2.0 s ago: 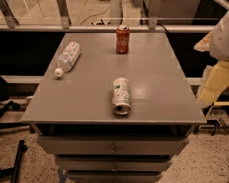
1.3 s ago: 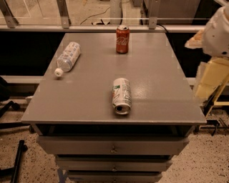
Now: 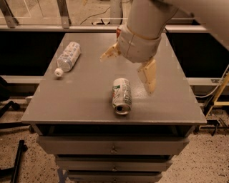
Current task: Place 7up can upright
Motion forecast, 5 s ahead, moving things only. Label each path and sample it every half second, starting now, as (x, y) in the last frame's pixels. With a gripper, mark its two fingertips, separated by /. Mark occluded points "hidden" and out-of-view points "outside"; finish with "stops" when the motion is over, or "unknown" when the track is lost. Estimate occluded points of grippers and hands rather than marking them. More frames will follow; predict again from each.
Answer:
robot gripper with yellow fingers: (100, 60)/(151, 95) (101, 65)/(151, 96) (99, 70)/(151, 98) (103, 77)/(154, 103) (99, 84)/(152, 104) (95, 88)/(148, 103) (94, 93)/(146, 104) (93, 95)/(144, 105) (91, 95)/(144, 104) (95, 98)/(140, 107) (99, 100)/(135, 109)

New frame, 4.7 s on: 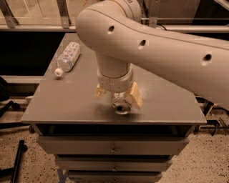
white and green 7up can: (122, 96) (120, 95) (119, 93) (121, 85) (122, 82) (124, 81) (130, 77) (136, 73) (135, 73) (140, 72) (146, 71)
robot gripper with yellow fingers: (96, 99)/(139, 108) (101, 100)/(134, 109) (105, 102)/(129, 110) (106, 93)/(130, 102) (106, 88)/(131, 99) (107, 86)/(131, 98) (113, 78)/(134, 96) (118, 71)/(135, 93) (117, 70)/(134, 93) (125, 66)/(137, 90) (133, 61)/(140, 88)

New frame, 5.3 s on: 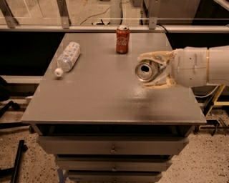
white and green 7up can: (150, 70) (151, 68) (153, 67) (157, 64) (157, 64) (155, 67) (155, 68) (156, 68) (157, 67) (158, 66) (159, 65)
robot gripper with yellow fingers: (138, 58)/(142, 86) (141, 56)/(142, 84) (143, 54)/(142, 82) (153, 48)/(146, 74) (155, 47)/(146, 70) (155, 50)/(146, 71) (155, 52)/(146, 70) (156, 52)/(150, 69) (157, 51)/(151, 68) (158, 49)/(152, 66) (161, 48)/(153, 63)

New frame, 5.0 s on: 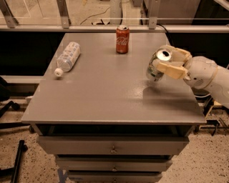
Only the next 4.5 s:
white and green 7up can: (159, 65) (160, 67) (160, 71) (159, 74) stops
robot gripper with yellow fingers: (161, 48)/(153, 63) (162, 50)/(155, 64) (162, 54)/(155, 67) (161, 57)/(154, 69) (161, 58)/(154, 70) (161, 58)/(154, 70) (160, 59)/(152, 73) (171, 54)/(152, 85) (178, 53)/(157, 84) (185, 52)/(162, 84)

